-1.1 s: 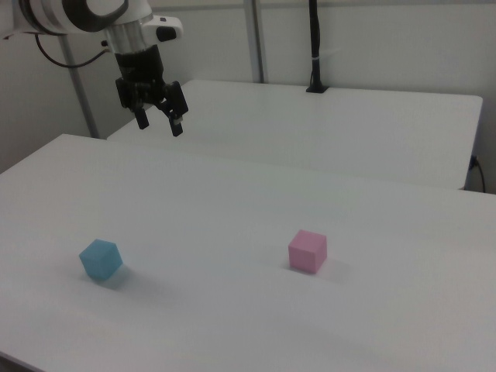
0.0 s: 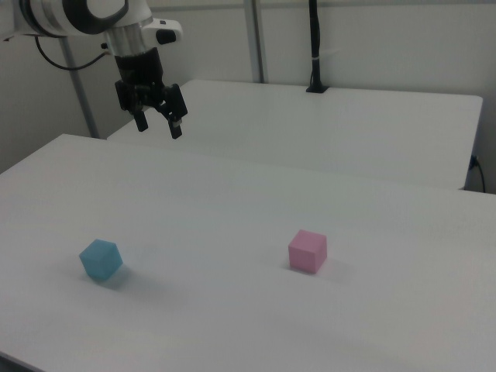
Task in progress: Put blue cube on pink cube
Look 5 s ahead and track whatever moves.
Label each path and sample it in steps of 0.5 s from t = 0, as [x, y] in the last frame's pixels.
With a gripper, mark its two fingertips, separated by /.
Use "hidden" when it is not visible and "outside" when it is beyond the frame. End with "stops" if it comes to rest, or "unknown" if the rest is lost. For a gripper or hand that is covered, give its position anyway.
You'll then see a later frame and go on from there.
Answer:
blue cube: [101, 260] [101, 260] [101, 260] [101, 260] [101, 260] [101, 260] [101, 260] [100, 258] [98, 256] [98, 252] [151, 225]
robot gripper: [143, 130]/[177, 137] [139, 131]/[173, 138] [136, 132]/[170, 139] [125, 139]/[159, 146] [95, 157]/[129, 165] [64, 176]/[98, 184] [72, 218]/[105, 225] [79, 243]/[108, 252] [82, 243]/[107, 253] [87, 243]/[108, 253] [139, 217]/[162, 227]

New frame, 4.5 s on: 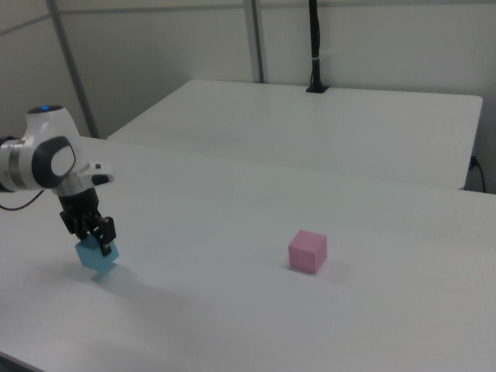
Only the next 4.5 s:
blue cube: [97, 253] [150, 226] [202, 199] [247, 189] [276, 210] [298, 225] [302, 227] stops
robot gripper: [85, 243]/[106, 254] [137, 217]/[161, 228] [189, 191]/[215, 202] [233, 182]/[260, 193] [263, 202]/[289, 214] [285, 216]/[310, 229] [287, 217]/[314, 229] [284, 215]/[314, 226] [231, 178]/[264, 187] [178, 141]/[213, 149]

